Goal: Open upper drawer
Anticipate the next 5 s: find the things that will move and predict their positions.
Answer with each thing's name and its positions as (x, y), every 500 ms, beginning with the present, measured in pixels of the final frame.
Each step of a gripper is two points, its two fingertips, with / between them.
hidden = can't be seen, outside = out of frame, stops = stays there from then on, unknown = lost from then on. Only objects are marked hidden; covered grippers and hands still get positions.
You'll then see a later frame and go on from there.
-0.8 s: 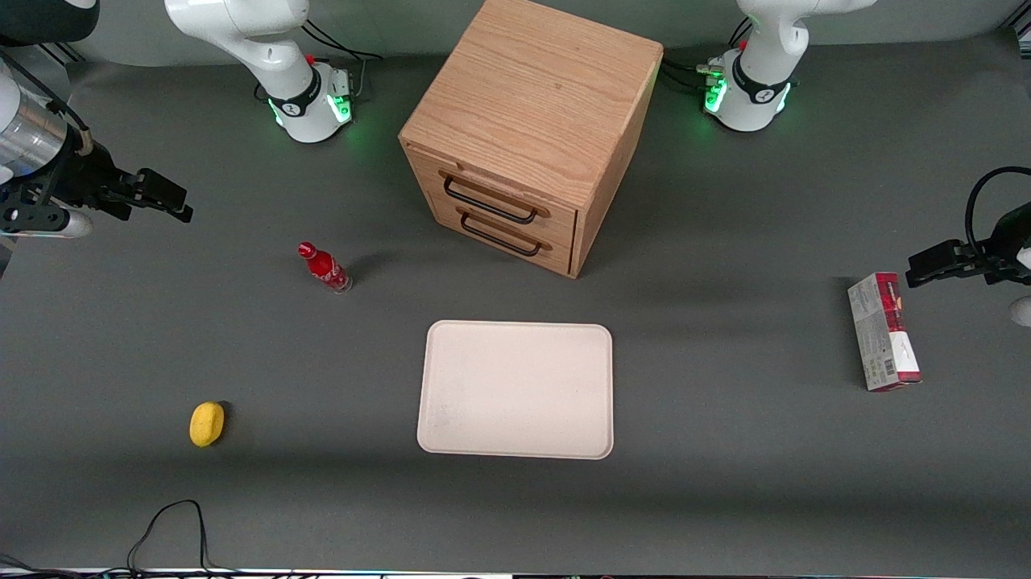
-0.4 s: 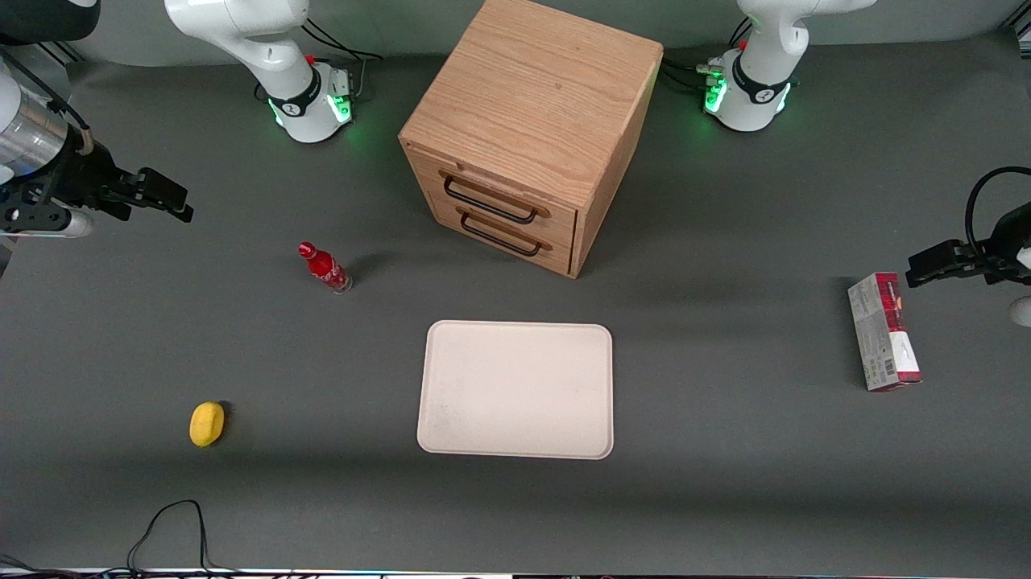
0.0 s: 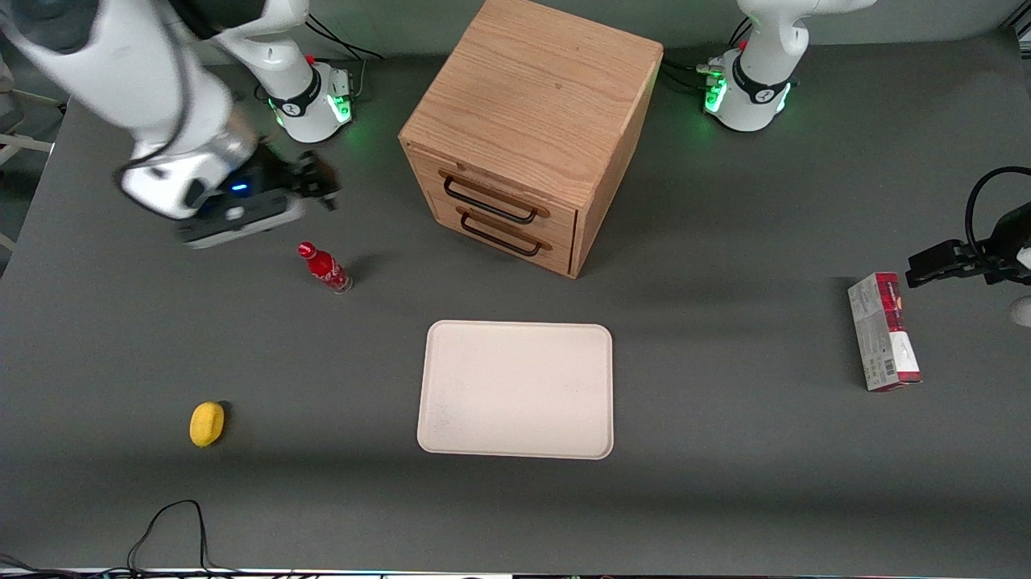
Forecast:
upper wooden drawer with black handle: (522, 137) (522, 137) (522, 137) (522, 137) (509, 162) (492, 195) (471, 235) (459, 257) stops
gripper: (268, 225)/(328, 206) (396, 199)/(433, 153) (448, 225)/(471, 177) (464, 242)/(486, 196) (463, 258)/(484, 214) (439, 310)/(462, 265) (400, 363)/(424, 316) (383, 378)/(411, 330) (297, 358)/(340, 308) (203, 266)/(268, 249) (142, 227)/(202, 222)

